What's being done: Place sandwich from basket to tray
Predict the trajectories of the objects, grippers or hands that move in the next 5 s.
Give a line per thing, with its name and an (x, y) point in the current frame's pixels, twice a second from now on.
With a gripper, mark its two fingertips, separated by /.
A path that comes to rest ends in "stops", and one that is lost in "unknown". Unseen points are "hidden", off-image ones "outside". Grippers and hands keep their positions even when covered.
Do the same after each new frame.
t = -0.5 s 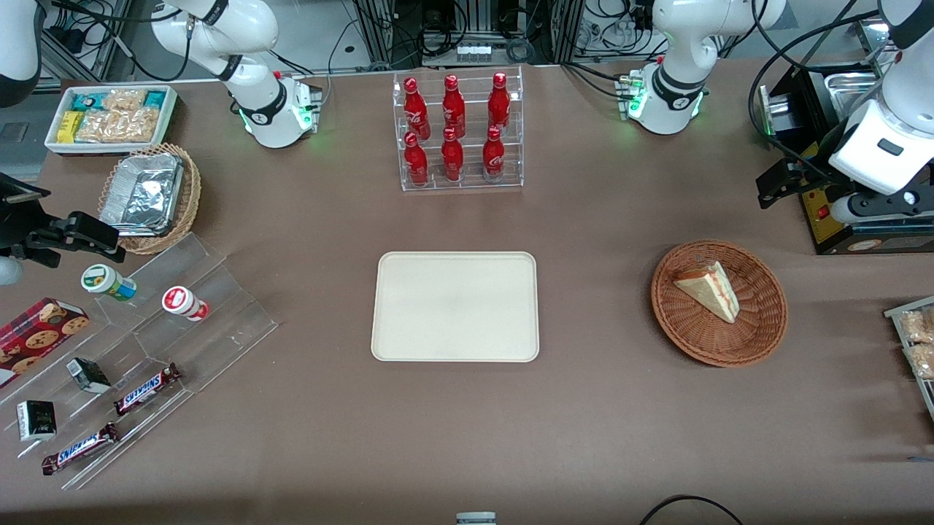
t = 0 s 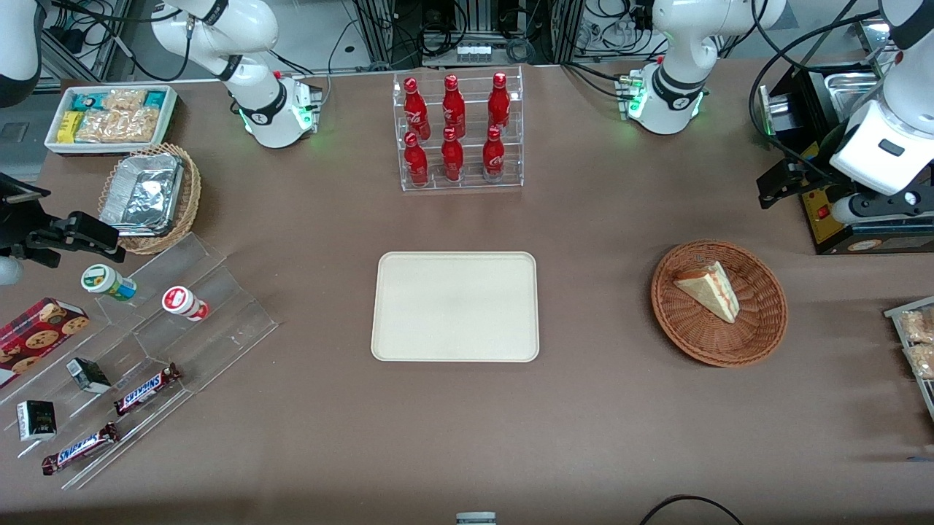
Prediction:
triangular sandwich: (709, 290) (709, 290) (709, 290) (709, 290) (709, 290) (709, 290) (709, 290) (711, 298) (653, 311) (585, 311) hidden
gripper: (765, 203)/(826, 197) (777, 223)/(833, 214) (776, 261)/(826, 246) (739, 292)/(774, 269) (716, 299)/(740, 270) (702, 306)/(723, 277) (704, 299)/(715, 284) (724, 304)/(730, 296) (652, 318)/(660, 312) (555, 310)/(566, 308) (512, 297)/(523, 297)

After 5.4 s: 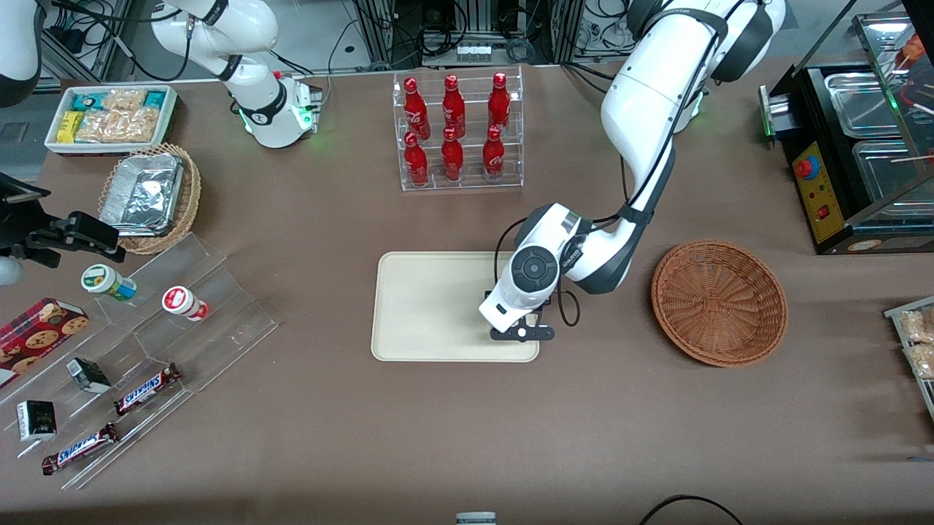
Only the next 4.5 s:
gripper: (508, 305)/(521, 305) (495, 301)/(515, 302) (494, 303)/(517, 304) (498, 319)/(538, 317) (588, 321)/(635, 308) (678, 292)/(728, 279) (739, 250)/(794, 240) (751, 212)/(809, 205) stops

